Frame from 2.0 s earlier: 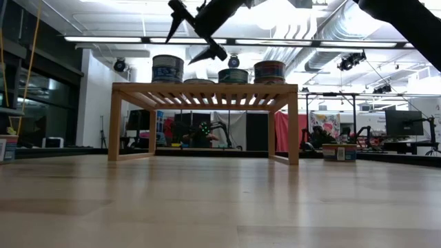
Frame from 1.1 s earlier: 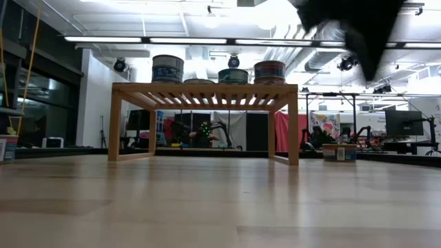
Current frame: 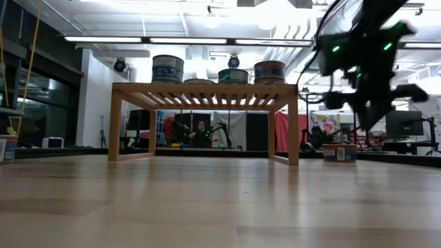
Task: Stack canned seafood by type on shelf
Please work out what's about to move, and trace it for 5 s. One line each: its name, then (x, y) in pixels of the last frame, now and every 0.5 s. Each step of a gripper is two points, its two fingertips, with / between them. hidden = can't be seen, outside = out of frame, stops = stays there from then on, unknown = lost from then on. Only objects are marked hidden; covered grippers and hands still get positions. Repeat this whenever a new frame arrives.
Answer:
blue and pink seafood can: (339, 153) (339, 153) (341, 153) (348, 155) (301, 157) (284, 157) (274, 154) (264, 148) (254, 143) (249, 142) (246, 142)
robot's left gripper: outside outside outside outside outside (198, 20)/(198, 20) (232, 89)/(232, 89) (257, 136)/(257, 136) (249, 154)/(249, 154) (206, 165)/(206, 165) (158, 80)/(158, 80)
robot's right gripper: (364, 130)/(367, 130) (350, 142)/(350, 142) (362, 150)/(362, 150) (370, 150)/(370, 150) (332, 145)/(332, 145) (280, 66)/(280, 66) (343, 141)/(343, 141) (324, 160)/(324, 160) (283, 124)/(283, 124) (250, 66)/(250, 66) (237, 69)/(239, 70)

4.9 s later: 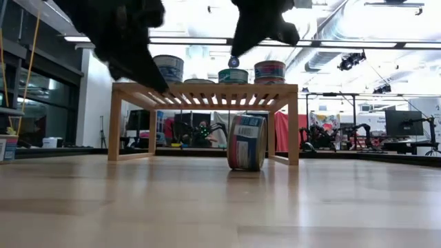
blue and pink seafood can: (247, 142) (244, 141) (243, 141) (246, 141) (243, 141) (232, 141) (227, 141) (224, 141) (253, 131) (344, 101) (413, 87)
robot's left gripper: (167, 92)/(167, 92) (136, 42)/(136, 42) (117, 54)/(117, 54) (110, 63)/(110, 63) (110, 63)/(110, 63) (100, 61)/(100, 61) (98, 61)/(98, 61) (87, 75)/(87, 75) (87, 75)/(87, 75) (87, 76)/(87, 76) (93, 76)/(93, 76)
robot's right gripper: (233, 57)/(233, 58) (236, 74)/(263, 83) (224, 112)/(262, 121) (227, 128)/(267, 134) (224, 71)/(272, 85) (223, 99)/(275, 115) (208, 87)/(257, 105) (206, 101)/(252, 116) (212, 123)/(252, 134) (366, 70)/(386, 68) (378, 63)/(400, 78)

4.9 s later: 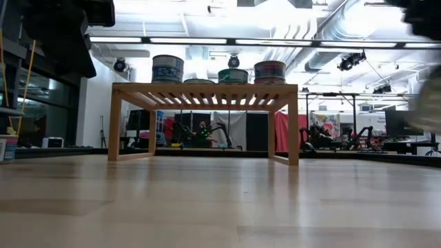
blue and pink seafood can: (435, 103) (324, 23) (302, 35) (281, 47) (272, 52) (273, 51) (268, 52) (269, 55) stops
blue and pink seafood can: (2, 149) (2, 149) (2, 149) (2, 149) (2, 149) (2, 149) (2, 149) (2, 149) (2, 149) (2, 149) (22, 151)
robot's left gripper: (93, 76)/(93, 76) (100, 77)/(100, 77) (104, 72)/(104, 72) (105, 70)/(105, 70) (105, 70)/(105, 70) (105, 70)/(105, 70) (105, 71)/(105, 71) (105, 71)/(105, 71) (49, 15)/(49, 15) outside outside
robot's right gripper: outside (326, 11)/(331, 27) (284, 22)/(286, 35) (275, 37)/(277, 50) (275, 37)/(279, 57) (274, 33)/(282, 52) (261, 41)/(273, 57) (270, 38)/(285, 53) (291, 27)/(309, 42) (325, 99)/(327, 100) (322, 68)/(322, 68)

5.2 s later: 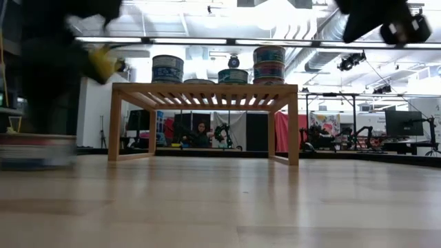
blue and pink seafood can: (36, 152) (135, 155) (154, 156) (178, 156) (272, 159) (272, 158) (266, 150) (261, 143) (257, 139) stops
robot's left gripper: (32, 146)/(32, 146) (226, 111)/(226, 111) (139, 98)/(139, 98) (139, 145)/(139, 145) (219, 87)/(219, 87) (246, 138)/(246, 138) (238, 146)/(238, 146) (231, 153)/(231, 153) (190, 142)/(190, 142) (143, 109)/(143, 109) (127, 116)/(127, 116)
robot's right gripper: (341, 44)/(341, 44) (353, 34)/(353, 34) (337, 46)/(337, 46) (368, 104)/(368, 104) (394, 103)/(394, 103) (353, 161)/(353, 161) (287, 141)/(287, 141) (268, 104)/(268, 104) (265, 67)/(265, 67) outside outside/(276, 15)

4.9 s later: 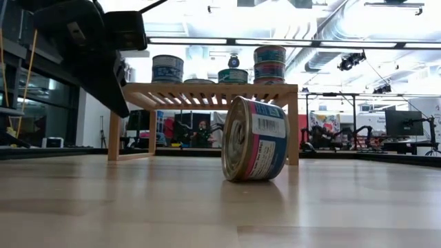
blue and pink seafood can: (255, 139) (255, 139) (247, 138) (246, 139) (246, 139) (246, 139) (247, 140) (248, 140) (368, 101) (328, 35) (296, 18)
robot's left gripper: (127, 116)/(127, 116) (127, 116)/(127, 116) (126, 116)/(126, 116) (127, 116)/(127, 116) (126, 116)/(126, 116) (127, 116)/(127, 116) (127, 116)/(127, 116) (127, 116)/(127, 116) (122, 120)/(122, 120) (109, 120)/(109, 120) (130, 115)/(130, 115)
robot's right gripper: outside (238, 65)/(272, 79) (237, 99)/(273, 106) (213, 67)/(249, 81) (215, 74)/(258, 89) (216, 87)/(265, 100) (221, 118)/(273, 126) (239, 122)/(269, 126) (347, 67)/(358, 68) (355, 19)/(373, 41) outside/(301, 12)

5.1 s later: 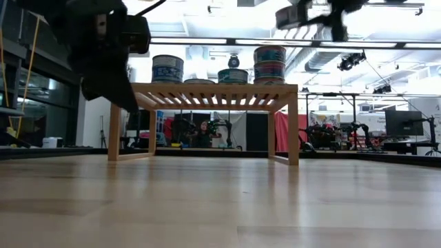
blue and pink seafood can: (292, 17) (271, 34) (270, 35) (271, 36) (270, 37) (269, 37) (269, 37) (269, 38) stops
robot's left gripper: (135, 112)/(135, 112) (139, 108)/(139, 108) (139, 108)/(139, 108) (139, 108)/(139, 108) (139, 108)/(139, 108) (139, 108)/(139, 108) (139, 108)/(139, 108) (139, 108)/(139, 108) (162, 15)/(162, 15) outside (131, 50)/(131, 50)
robot's right gripper: (296, 7)/(298, 21) (274, 29)/(280, 40) (272, 26)/(279, 36) (269, 26)/(281, 41) (268, 24)/(279, 41) (268, 26)/(279, 43) (269, 26)/(281, 43) (272, 26)/(285, 41) (287, 3)/(298, 21) outside outside/(314, 7)

